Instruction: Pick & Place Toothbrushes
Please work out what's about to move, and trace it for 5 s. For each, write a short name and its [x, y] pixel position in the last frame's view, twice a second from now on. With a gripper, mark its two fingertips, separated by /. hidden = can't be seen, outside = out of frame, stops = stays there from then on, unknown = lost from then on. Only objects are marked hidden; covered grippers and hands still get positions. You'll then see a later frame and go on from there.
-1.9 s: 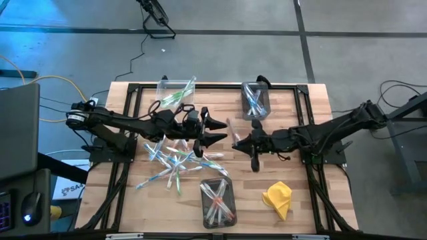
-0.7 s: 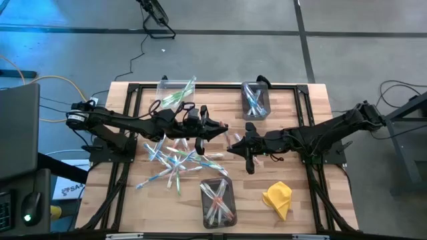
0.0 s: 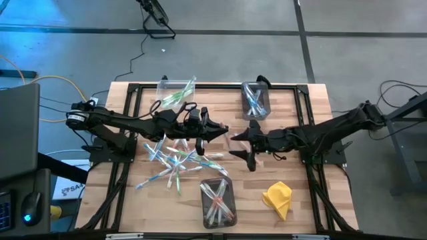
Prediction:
wrapped red toothbrush: [227, 141] [225, 145] [223, 160] [222, 175] [221, 189] [220, 196] [220, 198] stops
robot's left gripper: [228, 128]/[228, 129] [228, 132]/[228, 133] [227, 146]/[227, 147] [222, 166]/[222, 167] [222, 181]/[222, 182] [224, 188]/[224, 189] [223, 191]/[223, 191] [222, 190]/[223, 196] [223, 186]/[225, 192] [222, 188]/[224, 191] [220, 195]/[222, 198]
robot's right gripper: [230, 152]/[231, 140] [249, 143]/[251, 130] [253, 137]/[255, 127] [254, 134]/[254, 131] [254, 134]/[254, 132] [253, 135]/[254, 132] [249, 139]/[250, 137] stops

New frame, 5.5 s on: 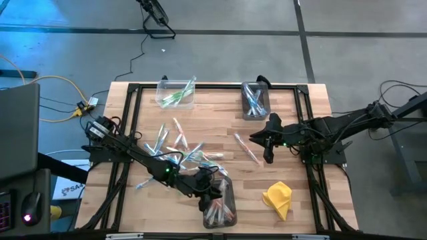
robot's left gripper: [221, 193]/[222, 197] [218, 203]/[219, 205] [224, 193]/[224, 195] [242, 160]/[241, 162] [244, 138]/[243, 140] [238, 128]/[238, 131] [222, 125]/[223, 129] [220, 128]/[221, 132] [217, 130]/[218, 134] stops
robot's right gripper: [249, 139]/[250, 137] [252, 140]/[252, 138] [254, 141]/[255, 139] [258, 141]/[259, 139] [259, 139]/[260, 137] [258, 132]/[260, 131] [250, 143]/[250, 142] [246, 145]/[249, 143] [243, 148]/[248, 143] [243, 148]/[246, 145] [245, 146]/[246, 146]

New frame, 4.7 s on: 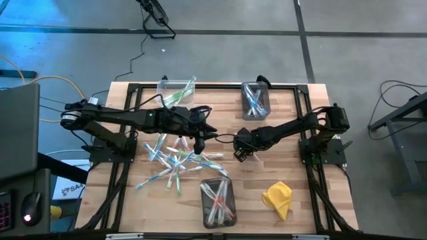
wrapped red toothbrush: [248, 149] [250, 145] [246, 141] [243, 136] [242, 134] [244, 141] [236, 145] [233, 143] stops
robot's left gripper: [217, 130]/[218, 134] [217, 130]/[218, 134] [217, 130]/[218, 134] [218, 130]/[219, 133] [227, 120]/[228, 124] [236, 127]/[235, 134] [236, 132]/[234, 140] [236, 134]/[234, 141] [236, 135]/[235, 139] stops
robot's right gripper: [244, 147]/[245, 146] [245, 144]/[245, 144] [243, 127]/[244, 127] [239, 124]/[239, 124] [239, 137]/[239, 136] [242, 144]/[242, 143] [233, 146]/[233, 146] [229, 143]/[229, 143] stops

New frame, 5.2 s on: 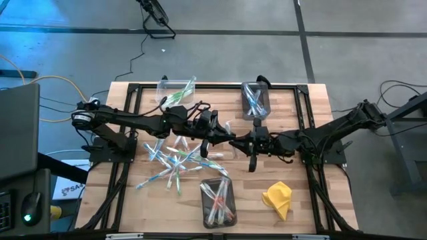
wrapped red toothbrush: [232, 141] [231, 142] [230, 147] [228, 161] [224, 184] [223, 195] [222, 203] stops
robot's left gripper: [236, 137]/[236, 137] [236, 138]/[236, 138] [235, 141]/[235, 142] [233, 155]/[232, 155] [227, 177]/[227, 177] [229, 193]/[229, 193] [228, 197]/[228, 198] [228, 194]/[230, 198] [221, 190]/[222, 193] [217, 167]/[218, 170] [204, 156]/[206, 158]
robot's right gripper: [229, 141]/[230, 140] [229, 146]/[230, 136] [241, 148]/[243, 133] [247, 153]/[248, 141] [246, 149]/[248, 139] stops

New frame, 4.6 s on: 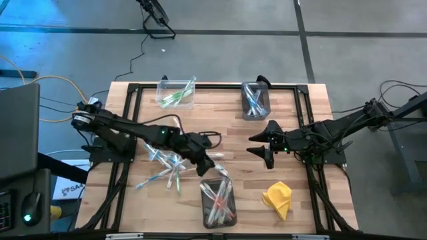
robot's left gripper: [214, 164]/[215, 166] [203, 154]/[205, 156] [199, 151]/[201, 153] [197, 148]/[198, 150] [194, 146]/[196, 148] [194, 146]/[196, 148] [195, 146]/[197, 147] [188, 144]/[189, 147] [186, 143]/[188, 146] [185, 143]/[187, 146] [183, 145]/[187, 149]
robot's right gripper: [247, 149]/[249, 140] [247, 149]/[249, 140] [247, 147]/[249, 138] [247, 144]/[250, 134] [246, 137]/[250, 127] [246, 127]/[251, 119] stops

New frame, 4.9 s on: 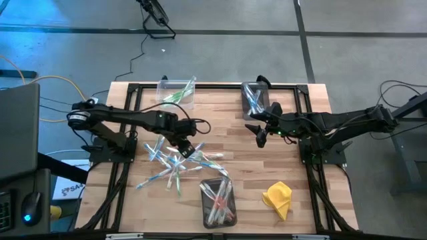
wrapped blue toothbrush: [189, 155] [189, 155] [189, 155] [189, 155] [190, 156] [197, 151] [216, 132] [225, 110] [226, 103] stops
robot's left gripper: [183, 144]/[187, 148] [185, 150]/[189, 155] [186, 152]/[189, 157] [189, 155]/[191, 158] [189, 156]/[189, 157] [197, 153]/[198, 153] [216, 137]/[216, 138] [223, 110]/[223, 111] [228, 105]/[228, 105] stops
robot's right gripper: [245, 125]/[250, 117] [246, 125]/[250, 117] [246, 126]/[251, 117] [246, 126]/[251, 117] [246, 126]/[251, 117] [246, 126]/[251, 117] [245, 125]/[250, 116] [244, 117]/[249, 109] [234, 109]/[238, 100] [225, 104]/[228, 96] [226, 101]/[226, 100]

